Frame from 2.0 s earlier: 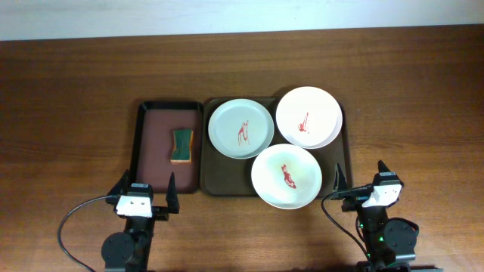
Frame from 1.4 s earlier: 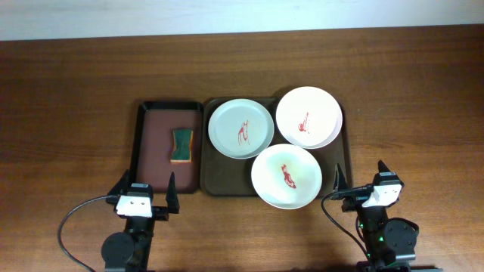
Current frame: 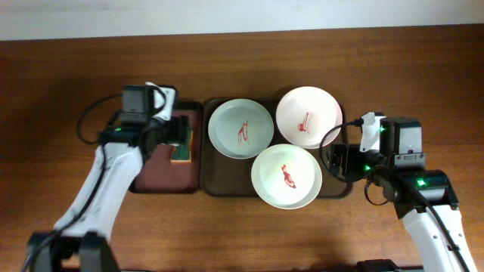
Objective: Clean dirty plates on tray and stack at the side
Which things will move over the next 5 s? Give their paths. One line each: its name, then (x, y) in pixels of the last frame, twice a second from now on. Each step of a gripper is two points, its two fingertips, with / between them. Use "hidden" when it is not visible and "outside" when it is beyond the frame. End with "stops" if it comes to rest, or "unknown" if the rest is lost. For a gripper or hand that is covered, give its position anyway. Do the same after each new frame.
green and orange sponge: (182, 145) (181, 146) (181, 143) (177, 125) (171, 98) (166, 98) (163, 106) (166, 124) (195, 150) (281, 153) (241, 146)
robot's left gripper: (154, 118)/(183, 121) (174, 145)/(188, 146) (179, 129)/(179, 129) (181, 145)/(181, 145) (166, 98)/(166, 98) (168, 93)/(168, 93) (168, 93)/(168, 93) (165, 134)/(165, 134) (183, 146)/(183, 146) (279, 151)/(279, 151) (289, 179)/(289, 179)
robot's right gripper: (327, 152)/(363, 152) (326, 152)/(363, 152) (327, 152)/(363, 152) (326, 152)/(363, 152) (325, 153)/(362, 153) (325, 153)/(362, 153) (325, 153)/(362, 153) (321, 162)/(343, 163) (315, 178)/(315, 178) stops

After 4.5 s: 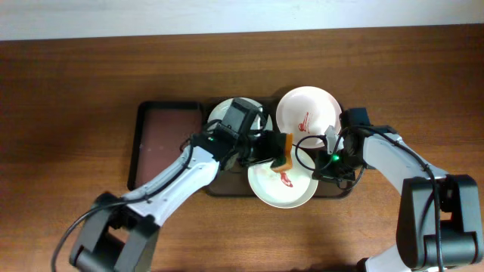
green and orange sponge: (281, 153) (241, 146) (202, 139) (184, 138) (180, 141) (177, 144) (175, 145) stops
cream white plate: (283, 176) (283, 176) (282, 175) (282, 175) (282, 175) (282, 175) (282, 175) (298, 163) (297, 145) (301, 131) (396, 131)
robot's left gripper: (279, 151)/(279, 151) (289, 179)/(289, 179) (249, 149)/(249, 149) (171, 147)/(171, 147) (171, 145)/(178, 145) (174, 149)/(174, 149) (169, 132)/(181, 132) (157, 141)/(191, 142) stops
robot's right gripper: (314, 177)/(314, 177) (314, 177)/(314, 177) (313, 177)/(313, 177) (313, 178)/(313, 178) (313, 178)/(313, 178) (313, 178)/(313, 178) (313, 178)/(313, 178) (327, 165)/(327, 165) (326, 139)/(326, 139) (327, 126)/(327, 126) (427, 150)/(427, 150)

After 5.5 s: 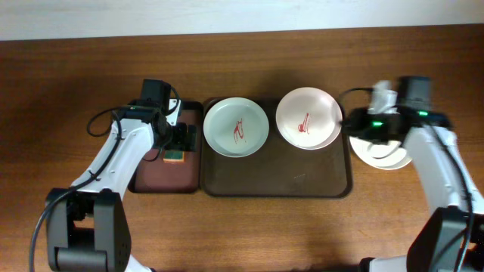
green and orange sponge: (175, 147) (175, 147) (175, 147) (175, 148) (175, 148) (174, 138) (166, 101) (163, 91) (165, 105) (172, 142) (230, 142)
pale blue plate: (236, 127) (236, 127) (244, 162) stops
robot's left gripper: (157, 141)/(191, 142) (157, 141)/(191, 142) (158, 139)/(191, 140) (166, 145)/(188, 146) (168, 142)/(181, 142) (172, 137)/(172, 137) (159, 96)/(159, 96) (159, 92)/(159, 92) (159, 92)/(159, 92) (169, 129)/(169, 129) (234, 137)/(234, 137)
robot's right gripper: (349, 124)/(363, 129) (261, 140)/(268, 140) (276, 165)/(276, 165) stops

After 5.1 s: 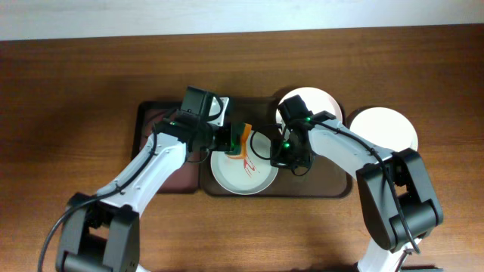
green and orange sponge: (238, 141) (241, 158) (211, 154) (180, 151) (178, 148) stops
pale blue plate: (244, 162) (244, 162) (245, 162) (245, 162) (245, 162) (245, 162) (257, 156) (274, 146) (250, 138) (242, 147) (239, 152)
robot's left gripper: (237, 138)/(237, 138) (262, 165)/(262, 165) (225, 150)/(225, 150) (174, 148)/(177, 148) (173, 140)/(185, 141) (163, 140)/(185, 141) (162, 139)/(193, 140) (162, 145)/(195, 145) stops
robot's right gripper: (276, 165)/(276, 165) (276, 165)/(277, 165) (277, 166)/(277, 166) (277, 166)/(277, 166) (277, 166)/(277, 166) (277, 167)/(277, 167) (279, 167)/(279, 167) (300, 135)/(300, 135) (283, 151)/(283, 151) (261, 151)/(281, 147) (272, 148)/(276, 148)

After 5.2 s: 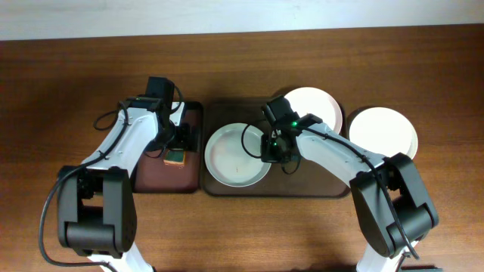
green and orange sponge: (175, 151) (176, 151) (173, 122) (161, 98) (154, 92) (167, 116) (204, 147) (229, 143) (194, 150) (176, 158) (176, 157)
pale blue plate: (238, 155) (242, 149) (242, 148) (242, 148) (242, 148) (242, 148) (242, 148) (242, 148) (244, 153) (276, 140) (301, 125)
robot's left gripper: (162, 146)/(195, 145) (171, 146)/(187, 145) (178, 128)/(178, 128) (154, 93)/(154, 93) (154, 92)/(154, 92) (159, 119)/(159, 119) (201, 140)/(201, 140) (237, 153)/(237, 153) (172, 139)/(172, 139) (169, 164)/(179, 164) (164, 153)/(188, 152)
robot's right gripper: (272, 156)/(272, 156) (274, 160)/(274, 160) (274, 160)/(274, 160) (274, 160)/(274, 160) (274, 160)/(274, 160) (274, 160)/(274, 160) (274, 160)/(274, 160) (274, 160)/(274, 161) (274, 159)/(278, 160) (311, 130)/(311, 130) (303, 115)/(303, 115)

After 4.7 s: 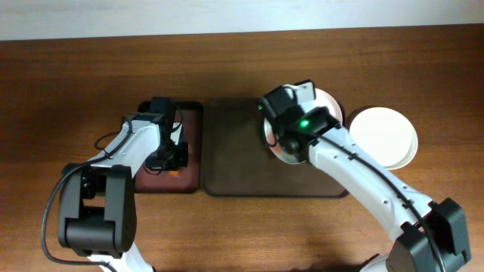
green and orange sponge: (175, 159) (176, 156) (176, 154) (176, 153) (176, 153) (176, 153) (176, 153) (176, 153) (176, 153) (174, 136) (171, 115)
pale blue plate: (296, 129) (303, 122) (354, 125) (384, 136) stops
pale pink plate: (309, 118) (309, 118) (309, 118) (309, 118) (294, 133) (259, 148) (249, 152) (254, 141) (259, 137) stops
robot's left gripper: (174, 167)/(174, 167) (176, 145)/(177, 145) (165, 145)/(186, 144) (166, 146)/(186, 145) (166, 147)/(186, 146) (166, 147)/(186, 146) (166, 147)/(186, 146) (166, 147)/(186, 146) (170, 146)/(185, 145) (178, 152)/(178, 152) (175, 113)/(175, 113)
robot's right gripper: (319, 120)/(319, 120) (302, 117)/(302, 117) (418, 133)/(418, 133) (382, 131)/(399, 145) (326, 144)/(331, 146) (279, 145)/(290, 149) (274, 137)/(285, 135) (286, 146)/(287, 146) (288, 150)/(288, 150) stops

